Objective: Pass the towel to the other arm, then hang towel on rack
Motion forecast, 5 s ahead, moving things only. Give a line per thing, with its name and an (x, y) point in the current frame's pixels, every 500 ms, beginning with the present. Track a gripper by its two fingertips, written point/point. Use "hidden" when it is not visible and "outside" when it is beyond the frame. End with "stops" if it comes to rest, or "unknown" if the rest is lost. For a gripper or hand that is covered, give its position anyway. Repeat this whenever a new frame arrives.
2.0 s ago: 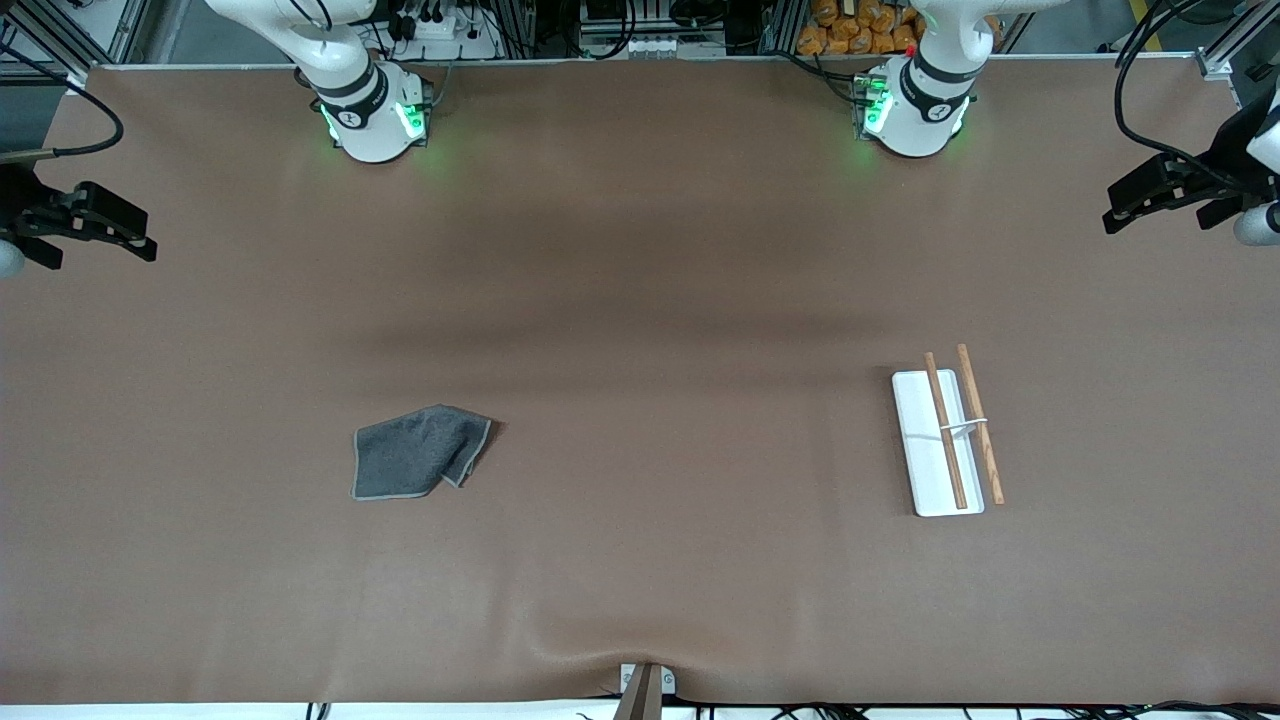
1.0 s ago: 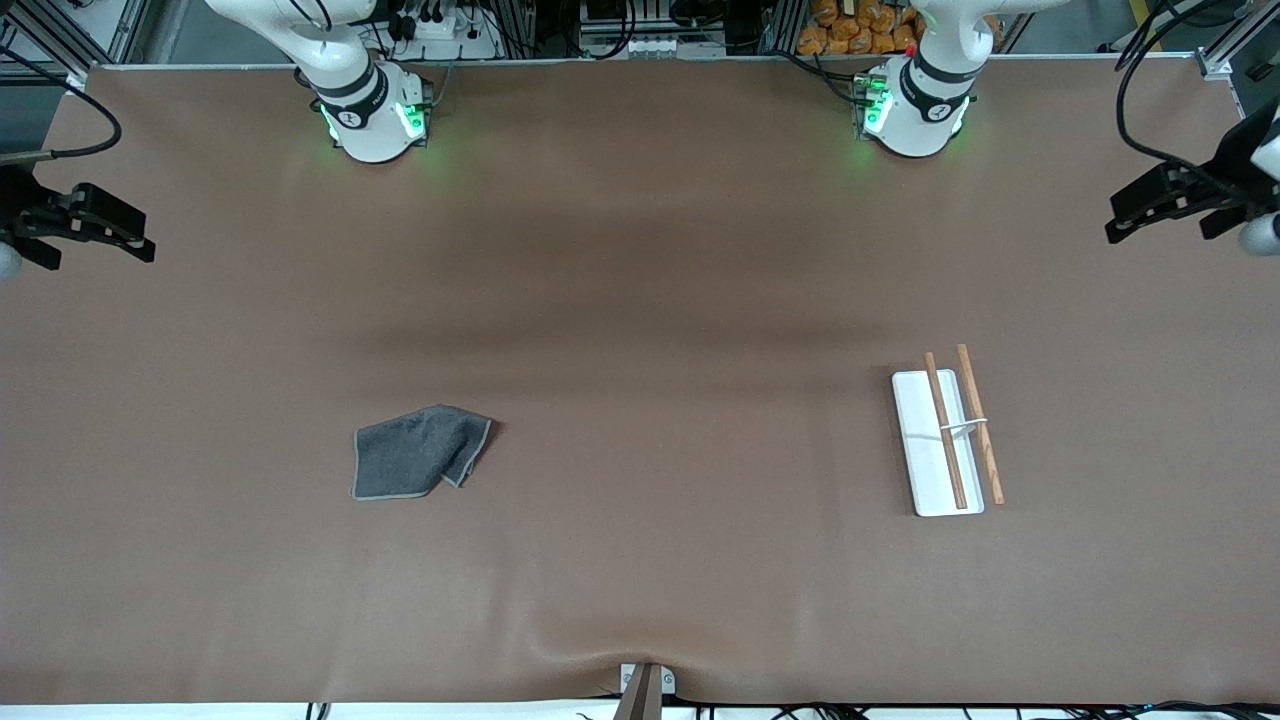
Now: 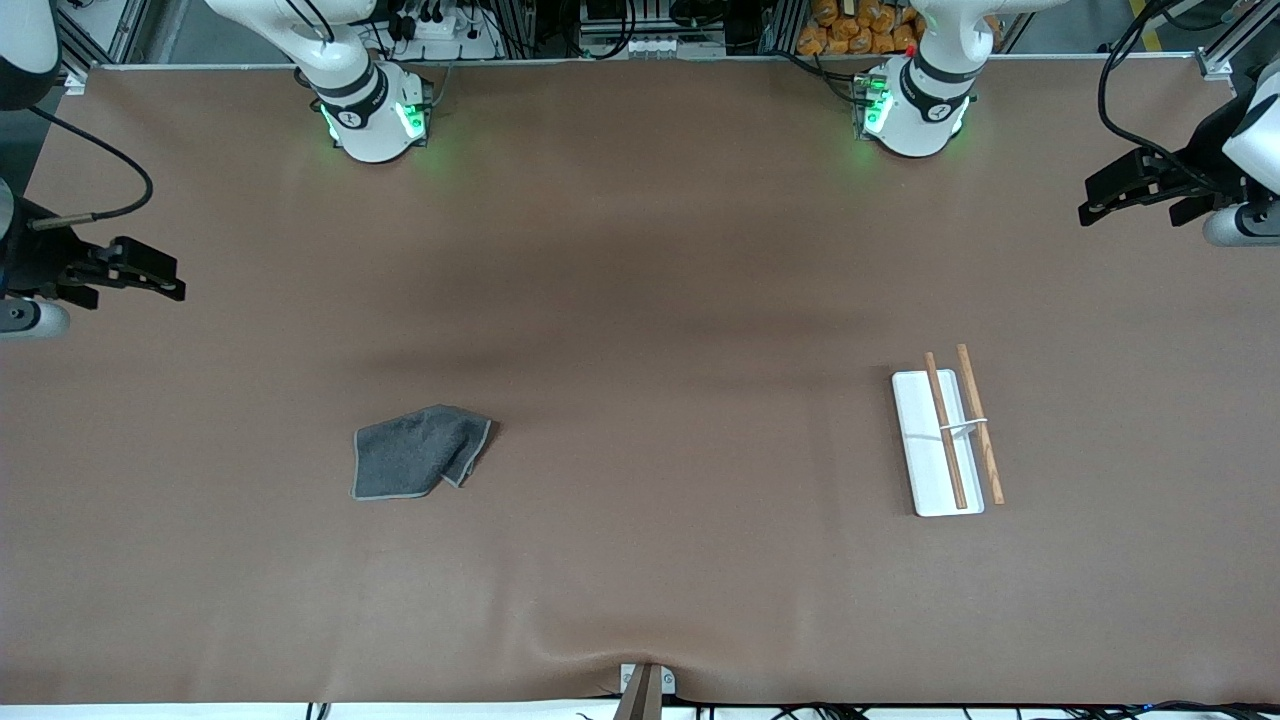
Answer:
gray and purple towel: (418, 450) (418, 450) (418, 450) (418, 450) (418, 450) (418, 450) (418, 450) (418, 450) (416, 452) (434, 450) (479, 439)
robot's left gripper: (1084, 219)/(1167, 219) (1068, 217)/(1150, 220) (1050, 215)/(1130, 221) (1053, 255)/(1135, 261) (1047, 259)/(1129, 266) (1051, 262)/(1134, 268) (1025, 287)/(1106, 294) (1021, 290)/(1102, 297) (987, 282)/(1068, 293) (975, 281)/(1055, 290) (941, 276)/(1019, 276)
robot's right gripper: (100, 301)/(181, 293) (154, 337)/(224, 330) (243, 358)/(309, 360) (347, 381)/(408, 392) (407, 399)/(462, 412) (438, 408)/(492, 416) (433, 412)/(486, 419) (445, 415)/(478, 419) (460, 418)/(461, 418) (452, 423)/(453, 423) (474, 408)/(475, 408)

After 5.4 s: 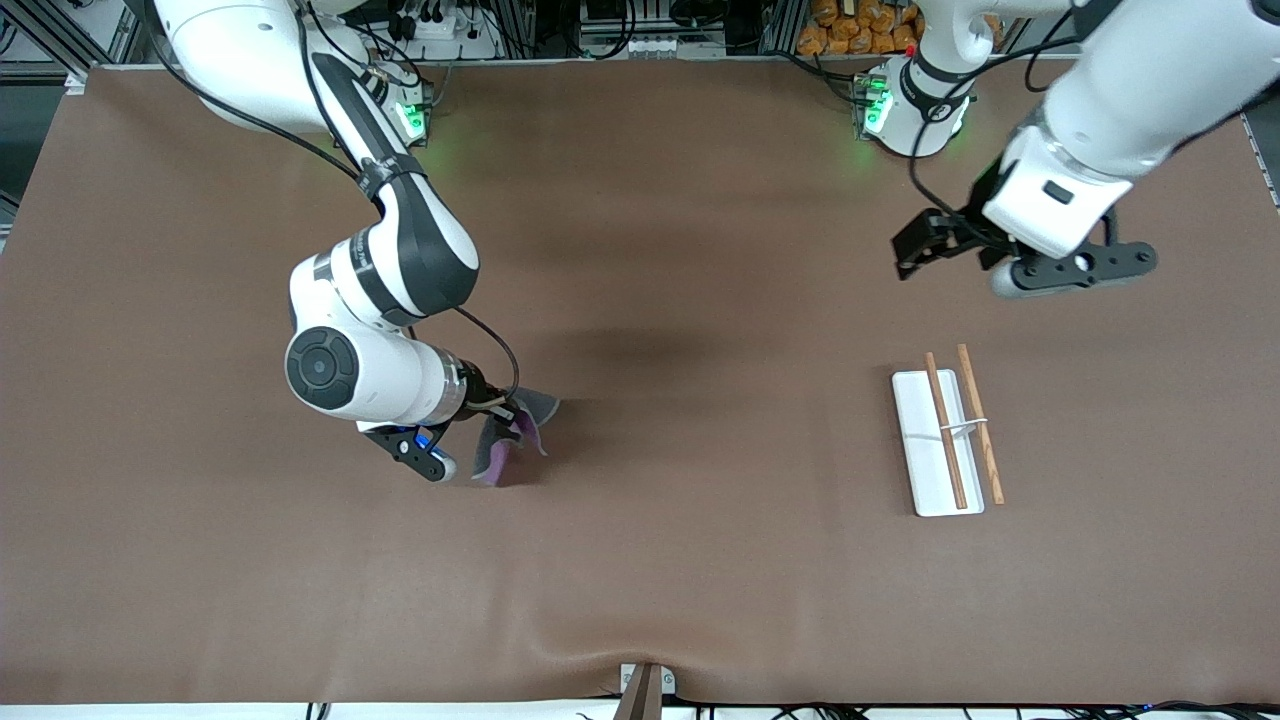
gray and purple towel: (512, 432) (549, 420) (599, 399) (650, 398) (667, 392) (672, 392) (675, 393) (700, 387) (783, 362) (844, 368) (862, 370)
robot's left gripper: (902, 272)/(977, 263) (841, 284)/(908, 262) (779, 368)/(828, 334) (725, 442)/(755, 402) (669, 425)/(699, 388) (682, 392)/(714, 356) (689, 379)/(703, 364) (707, 361)/(709, 359) (803, 339)/(805, 338) (865, 353)/(868, 352) (882, 356)/(884, 356)
robot's right gripper: (503, 398)/(504, 398) (548, 388)/(549, 389) (598, 367)/(599, 368) (657, 364)/(658, 365) (688, 356)/(688, 357) (693, 351)/(693, 352) (693, 351)/(693, 352) (690, 348)/(692, 359) (629, 329)/(646, 388) (446, 359)/(479, 414) (282, 363)/(331, 394)

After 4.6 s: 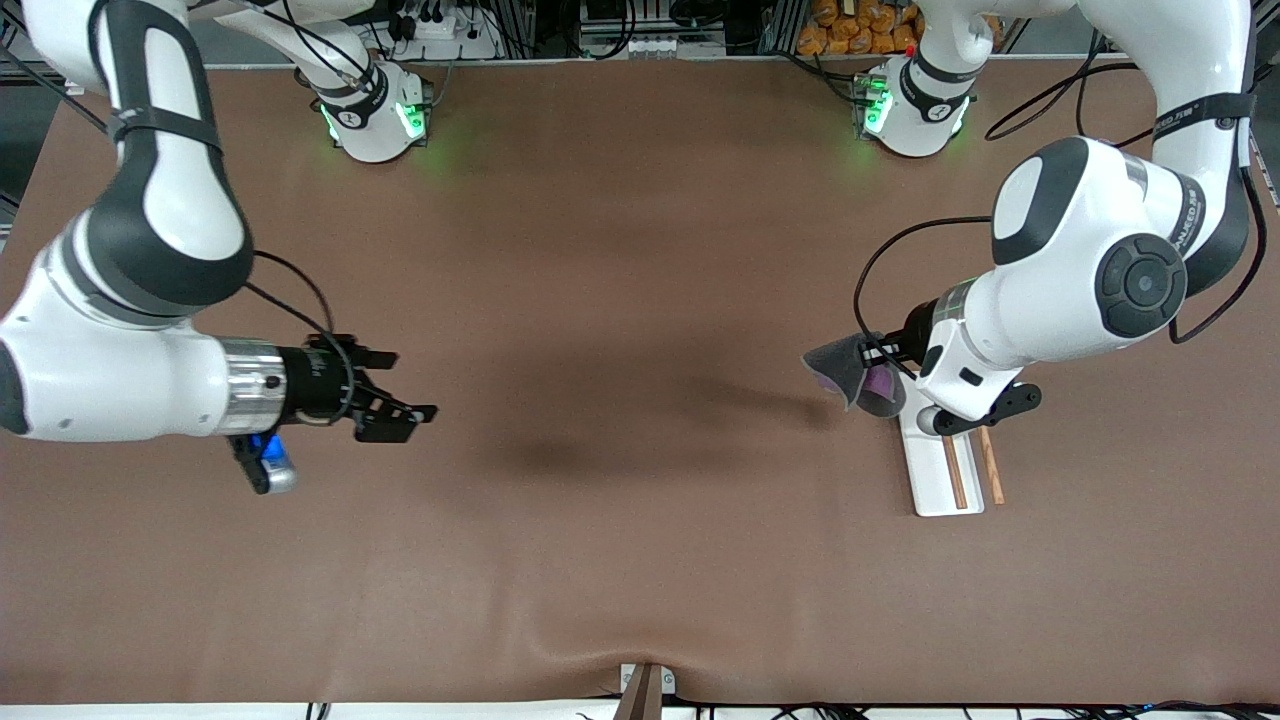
gray and purple towel: (856, 374) (864, 368) (878, 369) (889, 372) (894, 374) (898, 376) (916, 384) (936, 393) (961, 399) stops
robot's left gripper: (870, 353)/(873, 352) (886, 357)/(888, 356) (907, 358)/(909, 357) (918, 360)/(920, 359) (928, 363)/(929, 363) (935, 366)/(937, 365) (968, 374)/(970, 373) (991, 388)/(992, 386) (1035, 399)/(1037, 398) stops
robot's right gripper: (396, 362)/(433, 411) (234, 353)/(289, 376) (99, 298)/(175, 306) (99, 282)/(180, 289) (61, 281)/(142, 286) (50, 282)/(137, 283) (78, 272)/(166, 272) stops

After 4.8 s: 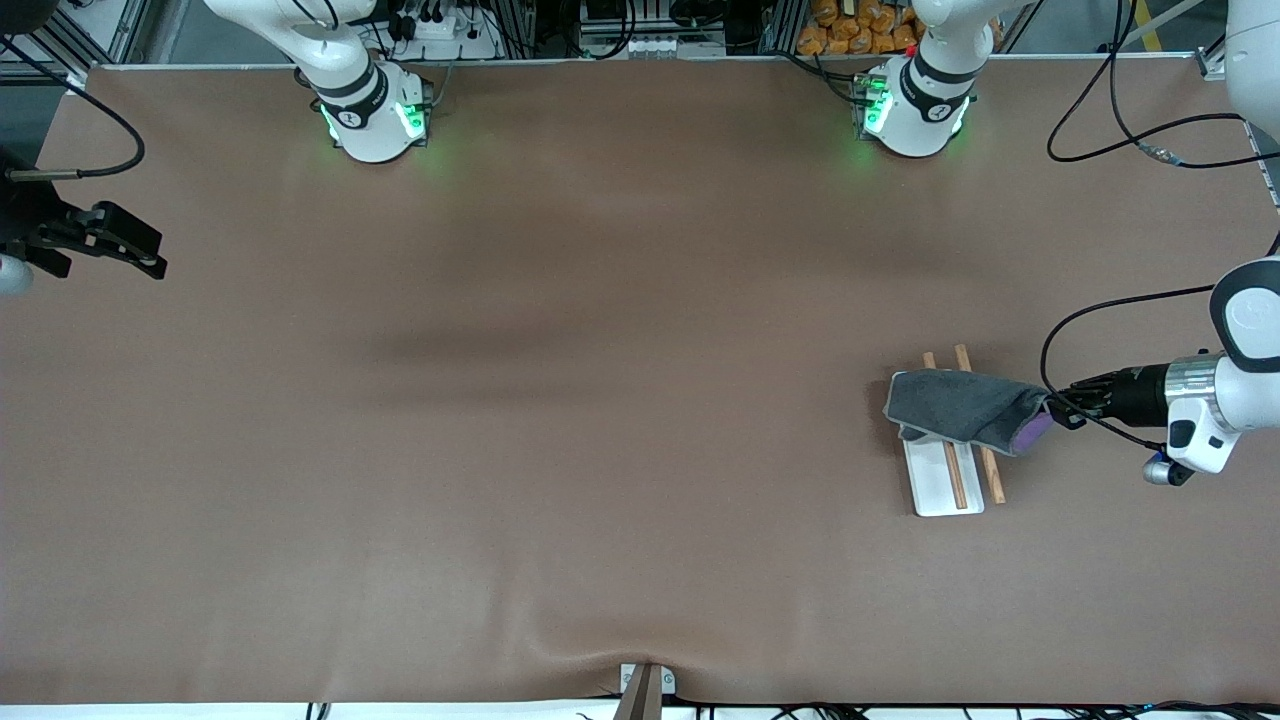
robot's left gripper: (1034, 404)/(1035, 403) (1041, 406)/(1048, 401) (1067, 422)/(1099, 398) (1154, 350)/(1214, 327) (1162, 288)/(1243, 272) (1139, 262)/(1226, 250) (1129, 259)/(1218, 248) (1134, 245)/(1225, 235) (1130, 246)/(1219, 232) (1132, 252)/(1220, 237) (1131, 257)/(1218, 242)

